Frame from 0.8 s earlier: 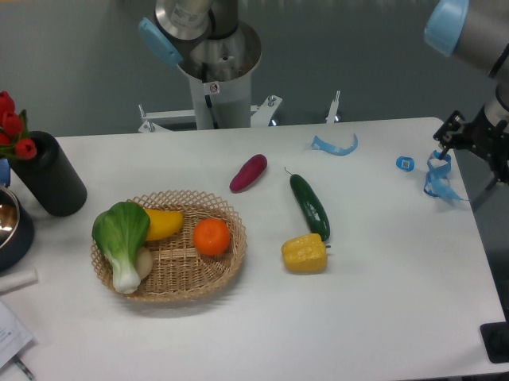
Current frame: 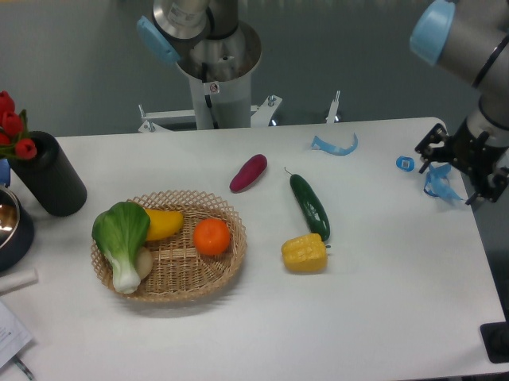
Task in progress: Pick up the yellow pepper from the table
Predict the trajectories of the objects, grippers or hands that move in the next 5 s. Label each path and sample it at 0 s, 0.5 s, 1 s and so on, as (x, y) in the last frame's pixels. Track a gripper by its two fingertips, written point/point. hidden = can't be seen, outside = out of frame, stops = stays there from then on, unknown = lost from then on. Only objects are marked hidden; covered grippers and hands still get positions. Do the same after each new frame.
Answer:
yellow bell pepper: (305, 253) (305, 253) (305, 253) (305, 253) (305, 253) (305, 253) (305, 255) (307, 258) (323, 260) (355, 260) (390, 251)
black two-finger gripper: (421, 172)/(468, 203) (358, 198)/(410, 221) (316, 216)/(366, 240) (312, 223)/(352, 249) (308, 231)/(338, 258) (303, 238)/(326, 266) (300, 243)/(320, 271) (301, 247)/(321, 272) (315, 249)/(336, 267) (344, 250)/(370, 267) (377, 240)/(407, 256)

